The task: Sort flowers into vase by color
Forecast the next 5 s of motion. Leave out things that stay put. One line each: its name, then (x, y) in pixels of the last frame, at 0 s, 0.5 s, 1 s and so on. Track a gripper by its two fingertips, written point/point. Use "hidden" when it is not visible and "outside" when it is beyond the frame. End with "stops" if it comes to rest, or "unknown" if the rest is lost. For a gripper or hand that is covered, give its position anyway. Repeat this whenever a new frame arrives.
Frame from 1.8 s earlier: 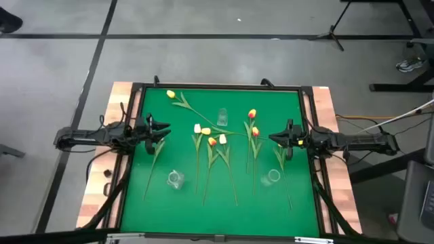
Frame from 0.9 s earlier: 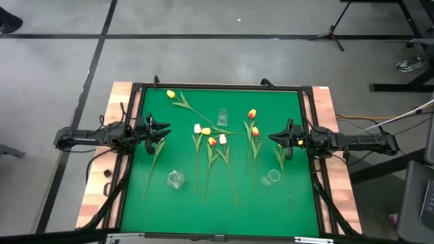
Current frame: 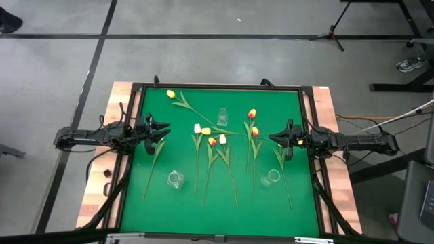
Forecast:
robot's left gripper: (170, 125)/(171, 130) (168, 122)/(168, 128) (159, 112)/(159, 117) (164, 101)/(167, 105) (166, 117)/(170, 119) (155, 133)/(160, 134) (156, 146)/(161, 147) (156, 150)/(161, 152) (157, 153)/(162, 155) stops
robot's right gripper: (269, 137)/(269, 136) (269, 136)/(269, 136) (270, 133)/(270, 133) (276, 126)/(276, 125) (277, 124)/(277, 124) (275, 124)/(275, 123) (274, 133)/(274, 127) stops

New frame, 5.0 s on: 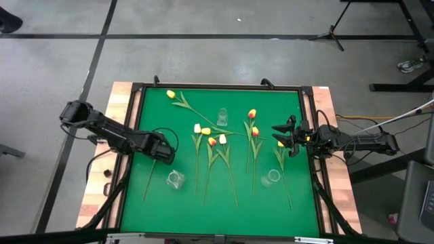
white tulip: (155, 160) (156, 159) (164, 142) (176, 118) (188, 103) (200, 88) (210, 82) (215, 86) (217, 87) stops
robot's left gripper: (156, 155)/(159, 155) (159, 154)/(159, 154) (166, 137)/(167, 137) (179, 112)/(179, 112) (199, 98)/(199, 98) (212, 80)/(212, 80) (210, 83)/(210, 83) (218, 89)/(218, 89) (218, 87)/(218, 87) (219, 88)/(219, 88) (219, 91)/(219, 91)

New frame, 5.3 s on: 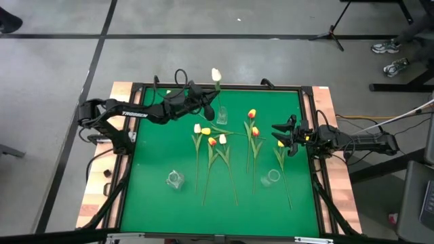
robot's left gripper: (219, 92)/(220, 92) (219, 92)/(219, 92) (216, 90)/(219, 94) (210, 87)/(213, 91) (196, 91)/(200, 95) (184, 91)/(189, 93) (178, 101)/(183, 100) (174, 100)/(179, 99) stops

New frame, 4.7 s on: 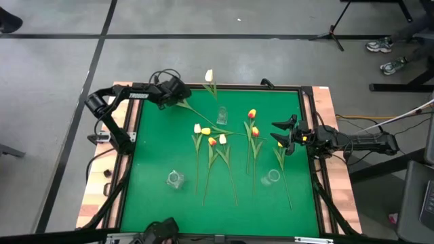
yellow tulip: (188, 106) (187, 107) (186, 107) (184, 108) (185, 99) (185, 103) (184, 117) (180, 131) (173, 142) (174, 147) (172, 148)
robot's left gripper: (177, 99)/(181, 97) (177, 100)/(181, 98) (178, 100)/(179, 100) (182, 99)/(182, 99) (183, 83)/(183, 83) (186, 83)/(186, 83) (189, 105)/(189, 105) (182, 118)/(182, 118) (176, 137)/(176, 137) (176, 142)/(176, 142) (174, 143)/(173, 143)

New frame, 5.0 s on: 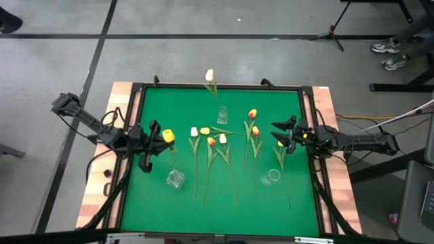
yellow tulip: (172, 148) (171, 152) (170, 156) (170, 159) (169, 158) (168, 157) (167, 157) (166, 156) (165, 155) (167, 155) (167, 149)
robot's left gripper: (174, 143)/(173, 143) (174, 144)/(174, 144) (174, 145)/(174, 145) (171, 156)/(171, 156) (173, 166)/(173, 167) (167, 160)/(167, 161) (168, 151)/(168, 154) (169, 147)/(168, 154) (168, 147)/(167, 153) (171, 145)/(170, 152) (168, 136)/(169, 142)

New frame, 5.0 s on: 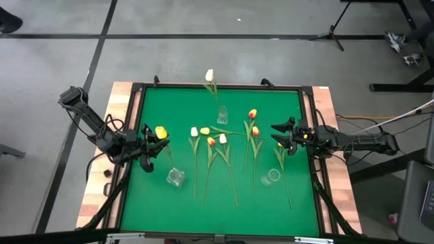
robot's left gripper: (168, 136)/(169, 142) (169, 137)/(169, 144) (169, 134)/(170, 145) (166, 128)/(170, 140) (161, 121)/(164, 134) (149, 107)/(157, 115) (147, 102)/(157, 106) (161, 112)/(168, 119) (156, 101)/(164, 108) (139, 80)/(148, 86) (152, 92)/(154, 105)

